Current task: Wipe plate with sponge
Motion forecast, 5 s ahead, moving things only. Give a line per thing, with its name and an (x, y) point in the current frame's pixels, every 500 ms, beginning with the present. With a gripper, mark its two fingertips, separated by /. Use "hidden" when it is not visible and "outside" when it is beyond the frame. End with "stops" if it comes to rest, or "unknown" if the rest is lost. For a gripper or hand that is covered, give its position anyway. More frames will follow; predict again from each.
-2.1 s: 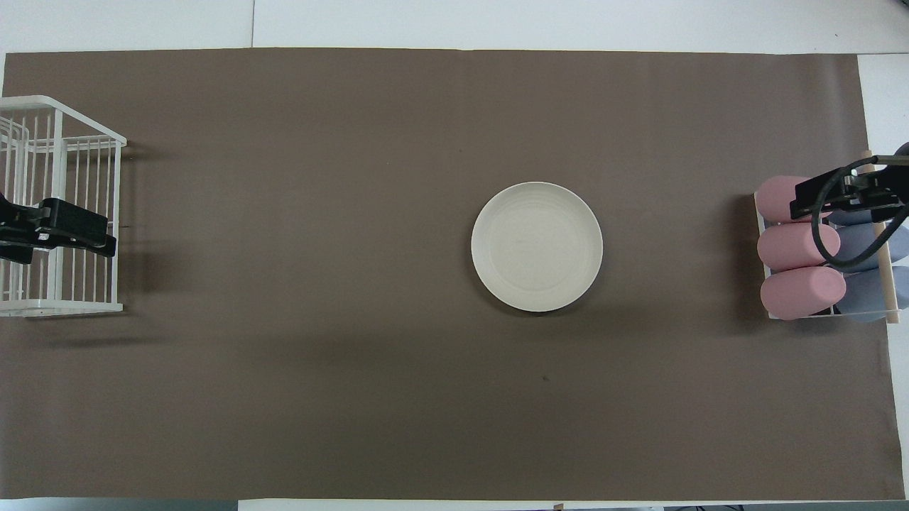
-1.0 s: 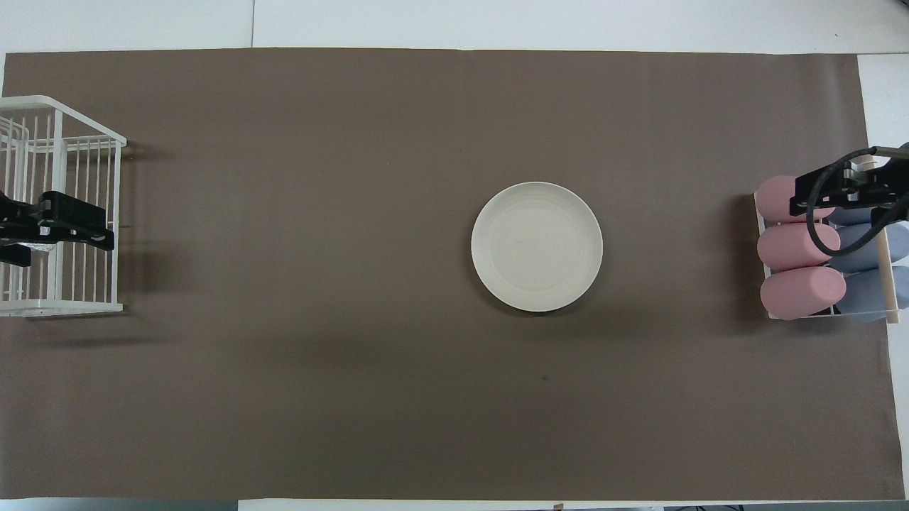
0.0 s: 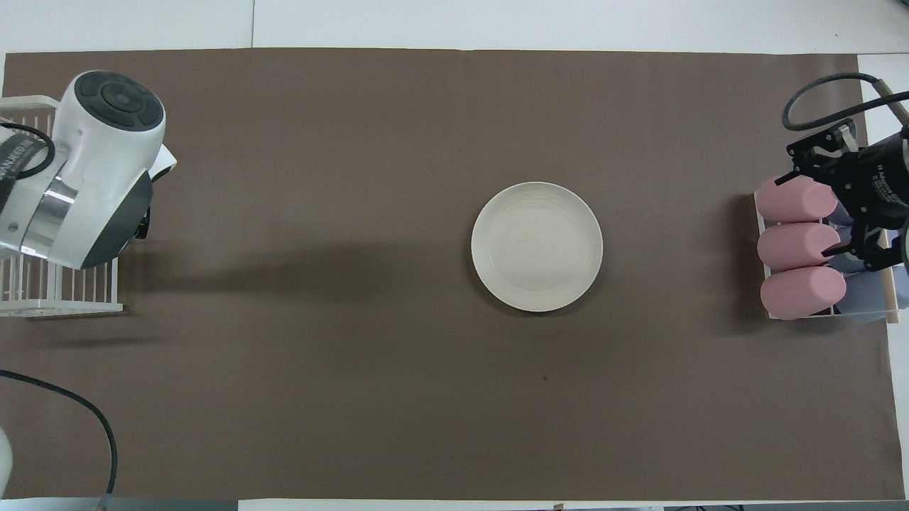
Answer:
silver mesh sponge: hidden (30, 236) (24, 238) (17, 243) (32, 247) (121, 252) (215, 255) (320, 274) (371, 307) (380, 313) (380, 321)
robot's left gripper: (104, 238)/(27, 228) (89, 234)/(13, 221) (65, 238)/(15, 231) (41, 238)/(36, 237) (39, 227)/(34, 227) (131, 233)/(127, 235) (215, 225)/(213, 227) (296, 269)/(295, 271) (349, 310)/(349, 311) (355, 316)/(355, 316) (356, 326)/(357, 327)
robot's right gripper: (821, 247)/(779, 181) (804, 256)/(767, 187) (732, 270)/(707, 197) (677, 276)/(656, 200) (655, 269)/(638, 192) (601, 298)/(585, 220) (602, 295)/(592, 218) (546, 311)/(539, 233) (473, 326)/(475, 246) (417, 365)/(413, 291) (414, 359)/(411, 298)

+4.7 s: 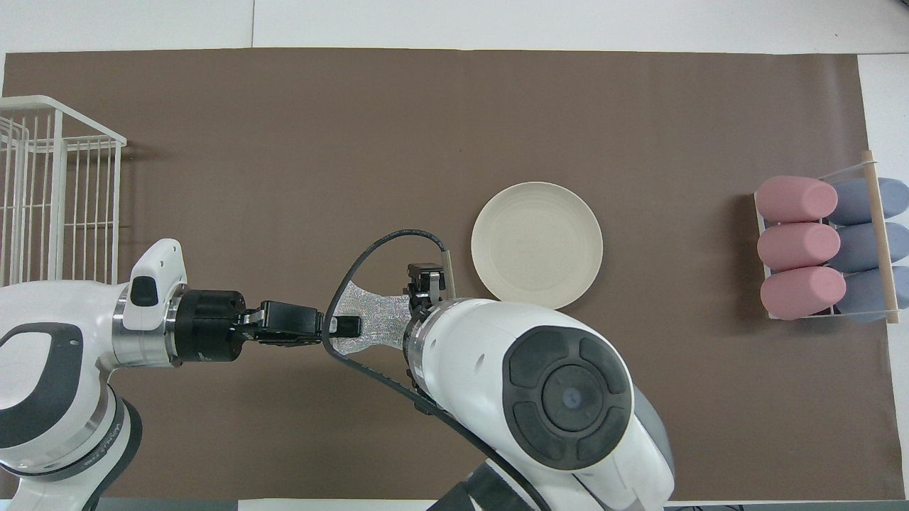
silver mesh sponge: (381, 318) (379, 324) (378, 328) (385, 321) (459, 284) (503, 273) (508, 271) (512, 270) (522, 267) (536, 261) (520, 265)
robot's left gripper: (356, 323)/(356, 324) (356, 327)/(356, 328) (356, 329)/(357, 330) (352, 327)/(353, 337) (342, 332)/(339, 346) (303, 334)/(281, 347) (251, 341)/(211, 345) (236, 339)/(190, 340) (238, 334)/(191, 338) (238, 332)/(192, 337) (253, 323)/(205, 335)
robot's right gripper: (415, 366)/(412, 292) (412, 344)/(410, 311) (410, 330)/(409, 322) (412, 319)/(412, 311) (502, 264)/(500, 258) (525, 260)/(522, 255) (538, 252)/(536, 247) (572, 240)/(570, 235) (530, 258)/(527, 253) (563, 243)/(560, 239) (534, 257)/(531, 252)

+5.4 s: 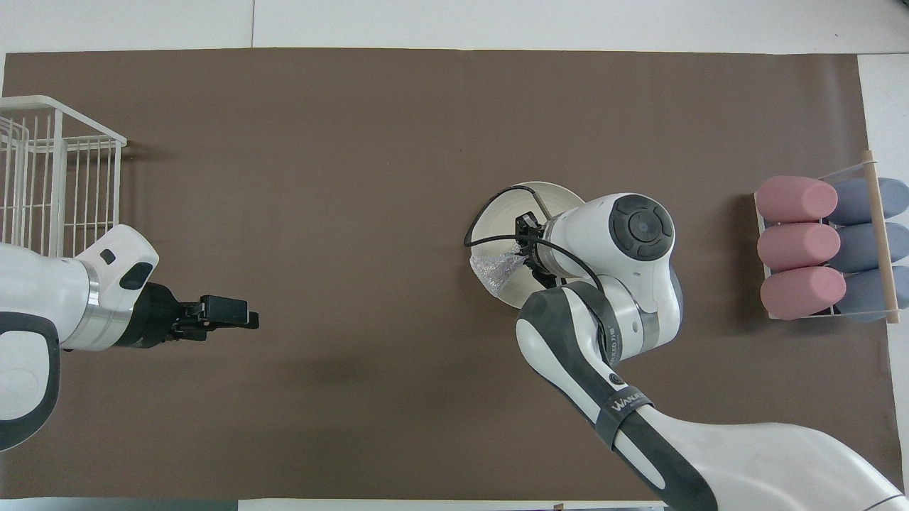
silver mesh sponge: (501, 267) (438, 257) (377, 286) (368, 293) (371, 291) (371, 291) (373, 289) (376, 287) (360, 286) (294, 282) (192, 273)
robot's left gripper: (252, 320)/(204, 332) (252, 317)/(203, 329) (272, 304)/(231, 328) (303, 259)/(284, 299) (334, 244)/(321, 292) (363, 263)/(352, 296) (360, 277)/(359, 281) (361, 278)/(360, 281) (354, 275)/(353, 278) (289, 267)/(286, 270) (170, 253)/(165, 255)
robot's right gripper: (523, 259)/(520, 254) (466, 249)/(464, 243) (403, 280)/(402, 274) (399, 287)/(397, 280) (400, 286)/(399, 279) (400, 286)/(399, 279) (400, 286)/(399, 279) (446, 276)/(435, 251) (593, 231)/(545, 178) (735, 222)/(665, 199) (761, 217)/(689, 216)

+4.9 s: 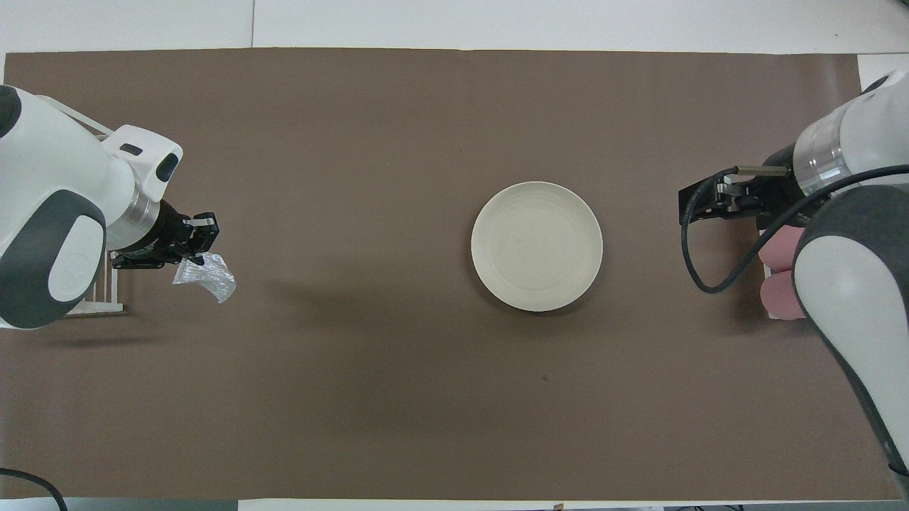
silver mesh sponge: (206, 275) (169, 270) hidden hidden hidden hidden hidden hidden hidden hidden (44, 193)
robot's left gripper: (201, 259)/(197, 261) (99, 242)/(94, 242) outside outside (5, 187)/outside (21, 196)/(16, 195) (55, 203)/outside (89, 208)/(13, 202) (144, 203)/(71, 213) (160, 204)/(87, 229) (159, 239)/(82, 266)
robot's right gripper: (755, 220)/(683, 215) (802, 221)/(727, 224) (839, 219)/(761, 225) (843, 229)/(762, 235) (851, 241)/(769, 243) (844, 249)/(764, 253) (862, 241)/(785, 245) (874, 244)/(797, 246) (878, 238)/(801, 239) stops

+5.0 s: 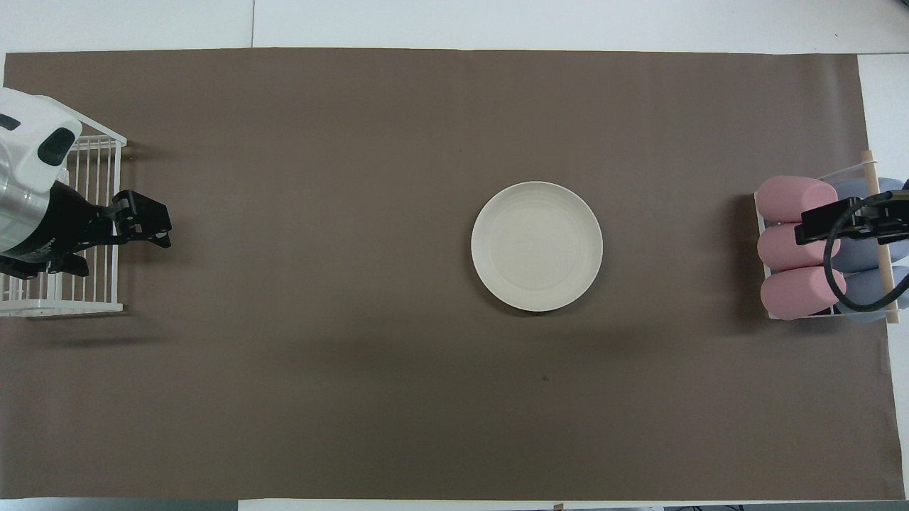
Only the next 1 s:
robot's left gripper: (159, 239)/(82, 266) (143, 257)/(62, 277) (140, 254)/(59, 272)

